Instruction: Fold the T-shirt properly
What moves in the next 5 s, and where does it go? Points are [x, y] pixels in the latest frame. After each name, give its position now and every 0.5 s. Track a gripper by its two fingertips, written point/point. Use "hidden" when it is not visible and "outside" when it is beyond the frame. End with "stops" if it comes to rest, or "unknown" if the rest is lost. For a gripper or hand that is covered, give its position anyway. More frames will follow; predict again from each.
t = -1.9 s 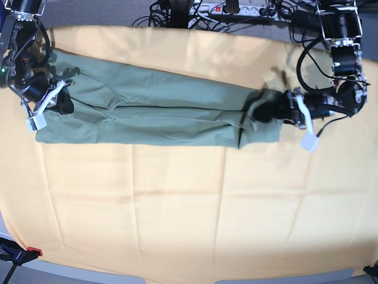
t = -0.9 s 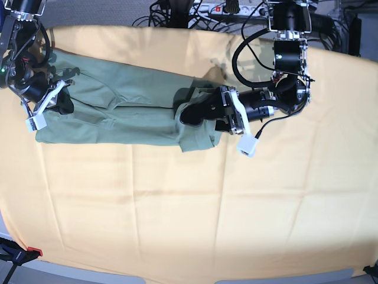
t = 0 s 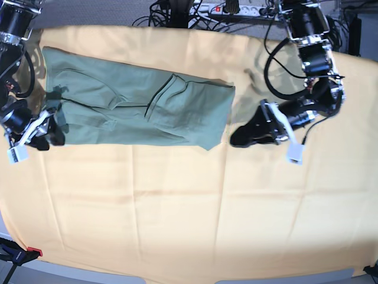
green T-shirt: [131, 103] [131, 103] [131, 103] [131, 103] [131, 103] [116, 106] [90, 113] [98, 119] [111, 121] [121, 123] [127, 124]
robot's left gripper: [235, 144]/[235, 144] [285, 147]/[285, 147] stops
robot's right gripper: [65, 146]/[51, 151] [44, 116]/[31, 113] [63, 108]/[56, 105] [79, 102]/[73, 101] [77, 99]/[76, 99] [59, 113]/[58, 113] [27, 130]/[25, 130] [38, 149]/[36, 150] [91, 143]/[90, 145] [138, 132]/[137, 134] [168, 118]/[156, 138]

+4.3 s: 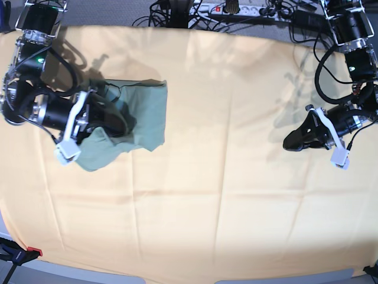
green T-shirt: [118, 122] [125, 124] [130, 125] [128, 125] [127, 124] [128, 126] [134, 131] [138, 129] [141, 119] [145, 108] [145, 108]
robot's left gripper: [287, 147]/[287, 147] [287, 147]/[287, 147] [287, 146]/[287, 146] [288, 147]/[287, 146] [288, 147]/[287, 146] [288, 147]/[287, 146] [287, 146]/[287, 146] [288, 147]/[287, 147] [288, 147]/[287, 147] [287, 148]/[287, 148] [247, 127]/[247, 126]
robot's right gripper: [122, 134]/[121, 136] [172, 114]/[159, 132] [155, 117]/[142, 139] [134, 132]/[120, 155] [108, 159]/[89, 175] [102, 160]/[99, 163] [122, 133]/[122, 135] [139, 99]/[138, 100] [181, 72]/[180, 74] [185, 75]/[178, 103] [116, 173]/[115, 174]

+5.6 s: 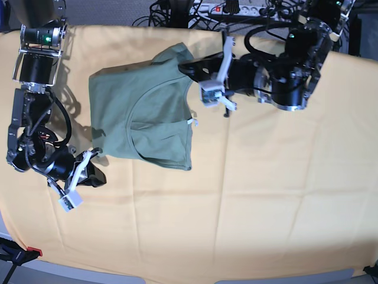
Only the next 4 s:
green T-shirt: [145, 108] [145, 108] [145, 109] [145, 113] [146, 119] [149, 117] [149, 116] [151, 109] [153, 105]
robot's left gripper: [181, 66]/[181, 66] [170, 69]/[170, 69] [175, 71]/[175, 70] [181, 108]/[181, 108] [190, 139]/[190, 139] [193, 181]/[192, 181] [183, 143]/[183, 142] [198, 126]/[198, 126] [199, 127]/[199, 126]
robot's right gripper: [106, 186]/[106, 186] [101, 186]/[100, 186] [116, 160]/[116, 161] [116, 153]/[115, 154] [107, 125]/[107, 126] [101, 121]/[100, 122] [100, 126]/[99, 126] [116, 102]/[116, 103] [127, 66]/[127, 67]

